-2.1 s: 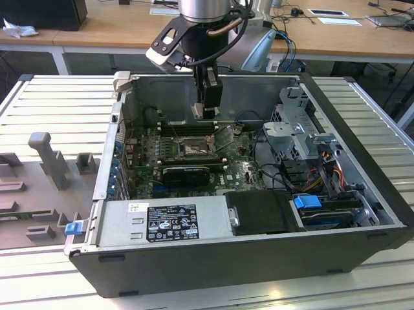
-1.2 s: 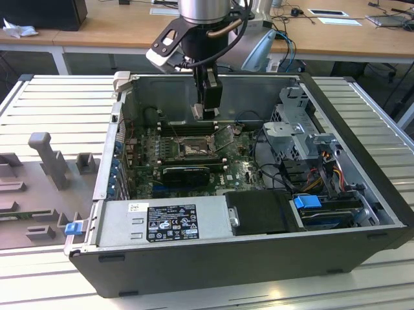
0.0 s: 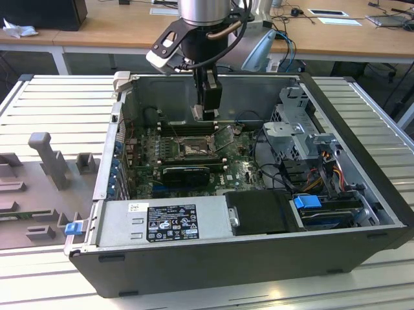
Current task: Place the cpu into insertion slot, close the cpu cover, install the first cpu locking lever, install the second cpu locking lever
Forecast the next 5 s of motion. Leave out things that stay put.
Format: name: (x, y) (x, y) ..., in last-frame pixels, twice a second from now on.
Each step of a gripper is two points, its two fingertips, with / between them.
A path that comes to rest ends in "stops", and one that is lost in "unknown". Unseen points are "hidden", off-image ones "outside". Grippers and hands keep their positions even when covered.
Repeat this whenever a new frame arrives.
silver CPU chip: (205, 112) (205, 114) (205, 115) (204, 117) (204, 121) (203, 124) (202, 127) (202, 130) (201, 133) (199, 135) (197, 137)
gripper: (208, 121)/(204, 107) (208, 122)/(204, 109) (208, 124)/(203, 110) (207, 125)/(203, 111) (207, 126)/(203, 112) (206, 132)/(202, 118) (205, 136)/(203, 122) (204, 139)/(202, 126) (204, 142)/(201, 129) (201, 144)/(199, 130) (200, 145)/(198, 132)

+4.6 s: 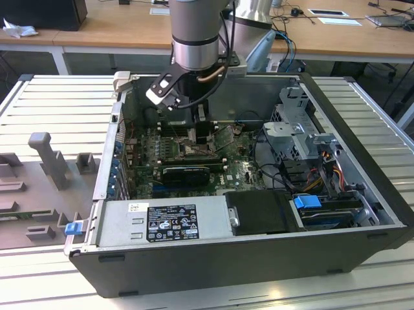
silver CPU chip: (199, 135) (197, 137) (195, 139) (195, 141) (195, 142) (195, 144) stops
gripper: (201, 144)/(199, 131) (199, 146)/(198, 132) (196, 147)/(195, 134) (195, 151)/(195, 138) (195, 152)/(195, 139) (196, 153)/(195, 140) (196, 154)/(195, 141) (196, 154)/(195, 141) (196, 155)/(195, 140) (196, 150)/(196, 141) (196, 145)/(196, 144)

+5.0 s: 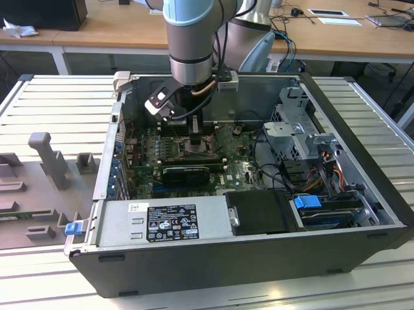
gripper: (196, 145)/(196, 144) (196, 144)/(196, 143) (196, 142)/(196, 142) (198, 142)/(198, 142) (199, 142)/(199, 142) (199, 140)/(199, 140) (199, 139)/(199, 139) stops

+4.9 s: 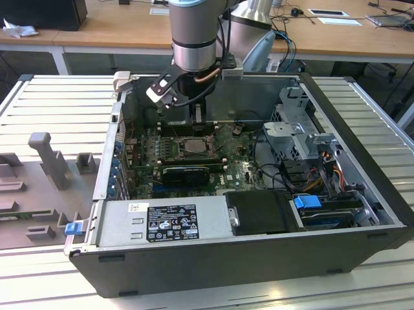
gripper: (199, 136)/(199, 136) (199, 136)/(199, 135) (199, 133)/(199, 133) (202, 132)/(202, 131) (204, 126)/(204, 126) (213, 125)/(213, 125) (223, 127)/(223, 127) (233, 127)/(233, 127) (239, 128)/(239, 128) (240, 132)/(240, 132) (238, 133)/(238, 133)

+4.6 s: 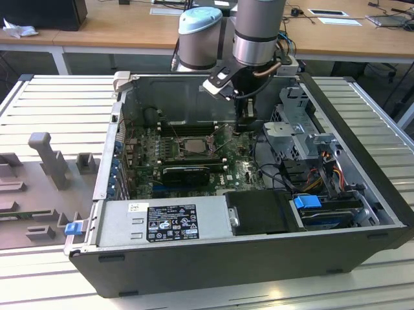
metal CPU socket cover: (223, 138) (221, 137) (219, 136) (217, 136) (215, 135) (214, 135) (213, 134) stops
gripper: (240, 132)/(240, 132) (238, 133)/(237, 133) (237, 133)/(236, 133) (232, 133)/(232, 133) (228, 133)/(228, 133) (226, 133)/(226, 133) (225, 133)/(225, 133) (223, 133)/(223, 133) stops

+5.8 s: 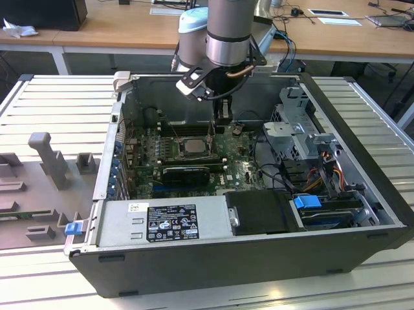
metal CPU socket cover: (209, 134) (205, 137) (201, 140) (198, 143) stops
gripper: (219, 133)/(219, 133) (217, 134)/(217, 133) (216, 134)/(216, 133) (214, 134)/(214, 133) (213, 134)/(213, 133) (212, 134)/(212, 133) (211, 134)/(211, 133) (210, 134)/(210, 134) (207, 134)/(207, 134) (203, 134)/(203, 134) (198, 134)/(198, 134)

